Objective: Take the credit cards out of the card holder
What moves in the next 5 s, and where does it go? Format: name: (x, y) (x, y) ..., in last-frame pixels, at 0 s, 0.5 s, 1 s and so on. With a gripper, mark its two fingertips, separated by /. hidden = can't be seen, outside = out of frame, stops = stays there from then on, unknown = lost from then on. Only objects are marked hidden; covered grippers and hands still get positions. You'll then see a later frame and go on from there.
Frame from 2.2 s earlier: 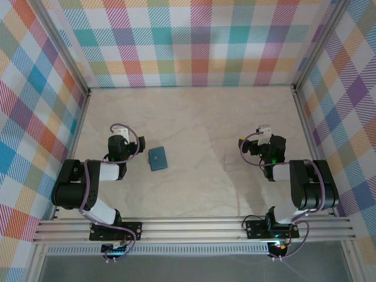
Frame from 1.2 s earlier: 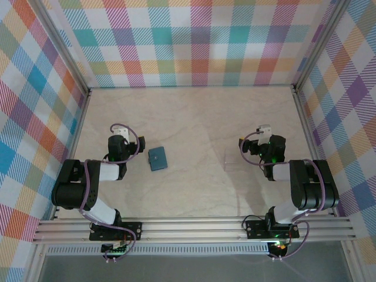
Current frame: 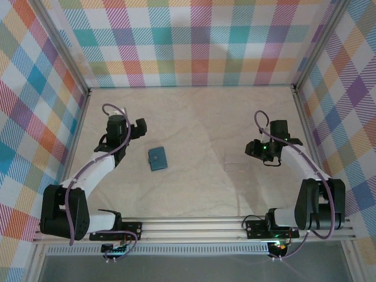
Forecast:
teal card holder: (157, 159) (157, 159) (157, 159) (157, 159) (157, 159) (157, 159) (157, 159) (157, 159) (157, 159) (157, 159) (168, 165)
clear plastic card stand: (236, 160) (236, 160) (236, 160) (233, 158) (220, 147) (198, 129) stops
robot's left gripper: (120, 127)/(140, 122) (130, 131)/(149, 126) (136, 135)/(153, 128) (139, 139)/(155, 132) (143, 148)/(160, 142) (144, 159)/(162, 153) (146, 163)/(164, 158) (146, 162)/(165, 158) (148, 160)/(168, 156) (149, 161)/(165, 158) (160, 164)/(174, 163)
robot's right gripper: (247, 151)/(253, 153) (247, 152)/(251, 154) (246, 153)/(250, 154) (245, 153)/(247, 154) (231, 141)/(231, 142) (209, 122)/(209, 122) (208, 122)/(208, 122) (207, 122)/(210, 122) (209, 117)/(215, 117) (214, 122)/(220, 122) (209, 140)/(216, 141)

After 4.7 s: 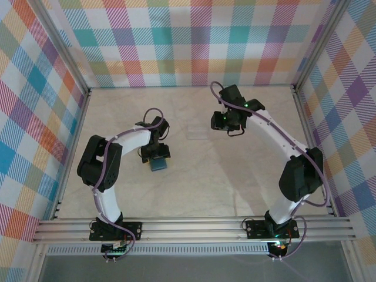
teal card holder: (157, 159) (173, 168) (180, 172) (180, 172) (180, 172) (177, 172) (177, 172) (177, 172) (178, 172) (180, 173) (186, 174)
robot's left gripper: (151, 161)/(165, 158) (168, 169)/(183, 169) (169, 166)/(186, 167) (163, 169)/(176, 167) (166, 170)/(176, 168) (169, 170)/(178, 169) (169, 172)/(180, 172) (170, 170)/(177, 171) (167, 167)/(174, 168) (165, 166)/(170, 167) (172, 170)/(172, 170)
robot's right gripper: (214, 125)/(220, 126) (211, 151)/(217, 152) (207, 160)/(213, 162) (188, 167)/(193, 170) (185, 168)/(188, 170) (184, 168)/(185, 169) (185, 169)/(185, 169) (185, 169)/(185, 169) (186, 167)/(186, 167) (188, 169)/(188, 169) (193, 169)/(194, 169)

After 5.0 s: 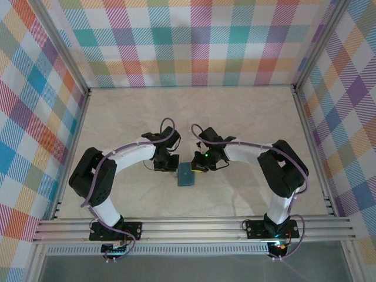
teal card holder: (186, 174) (190, 177) (190, 177) (190, 177) (191, 177) (191, 177) stops
robot's left gripper: (172, 170)/(172, 170) (174, 177)/(174, 177) (174, 178)/(174, 178) (173, 178)/(174, 178) (174, 178)/(174, 178) (173, 178)/(174, 178) (172, 177)/(173, 177) (171, 174)/(171, 174) (171, 174)/(172, 174) (166, 176)/(172, 176) (175, 167)/(178, 166)
robot's right gripper: (193, 169)/(194, 169) (194, 168)/(207, 170) (185, 172)/(201, 171) (182, 174)/(200, 171) (183, 175)/(201, 172) (186, 171)/(203, 167) (197, 168)/(210, 166) (208, 174)/(218, 173) (209, 178)/(226, 175) (211, 176)/(228, 172) (203, 166)/(216, 165)

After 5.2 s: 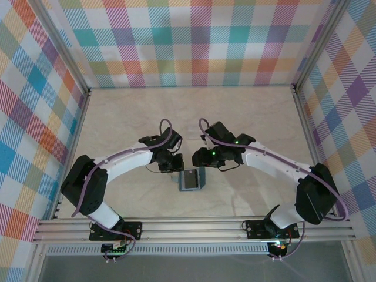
robot's left gripper: (179, 170)/(182, 170) (179, 174)/(180, 174) (177, 178)/(177, 178) (177, 178)/(178, 178) (177, 177)/(177, 177) (179, 176)/(181, 175) (180, 180)/(182, 180) stops
robot's right gripper: (194, 164)/(203, 164) (195, 172)/(201, 173) (200, 178)/(202, 179) (197, 179)/(199, 179) (197, 179)/(199, 179) (196, 179)/(199, 179) (196, 179)/(199, 179) (197, 177)/(200, 177) (194, 179)/(198, 179) stops

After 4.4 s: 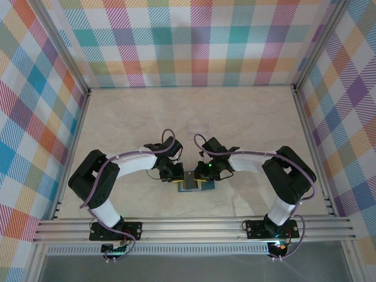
black credit card: (190, 180) (190, 180) (190, 180) (190, 180) (191, 179) (192, 179) (192, 179) (193, 179) (199, 179) (203, 181) (202, 180)
robot's right gripper: (195, 179)/(198, 179) (195, 179)/(199, 179) (195, 179)/(198, 180) (196, 180)/(200, 181) (199, 178)/(202, 179) (196, 178)/(200, 179) (195, 179)/(199, 180) (196, 179)/(198, 180) (203, 178)/(204, 179) (207, 179)/(208, 179) (203, 177)/(204, 177)

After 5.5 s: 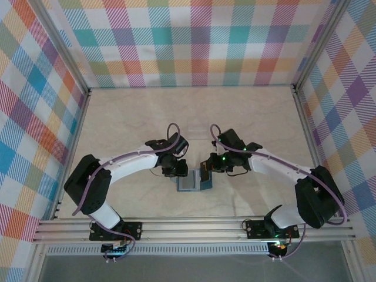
clear plastic card stand: (198, 129) (198, 129) (198, 129) (198, 129) (198, 131) (199, 134) (199, 137) (199, 137) (199, 136) stops
black credit card: (205, 171) (201, 147) (198, 129) (198, 129) (199, 131) (199, 135) (199, 138) (199, 139) (199, 138) stops
robot's left gripper: (181, 175)/(185, 175) (170, 174)/(173, 173) (163, 175)/(167, 174) stops
robot's right gripper: (207, 168)/(207, 168) (202, 143)/(202, 143) (196, 125)/(196, 125) (197, 127)/(197, 127) (201, 130)/(201, 130) (199, 137)/(199, 137) (198, 136)/(197, 133) (198, 139)/(198, 130) (198, 140)/(198, 129) (197, 132)/(197, 120) (197, 130)/(198, 118)

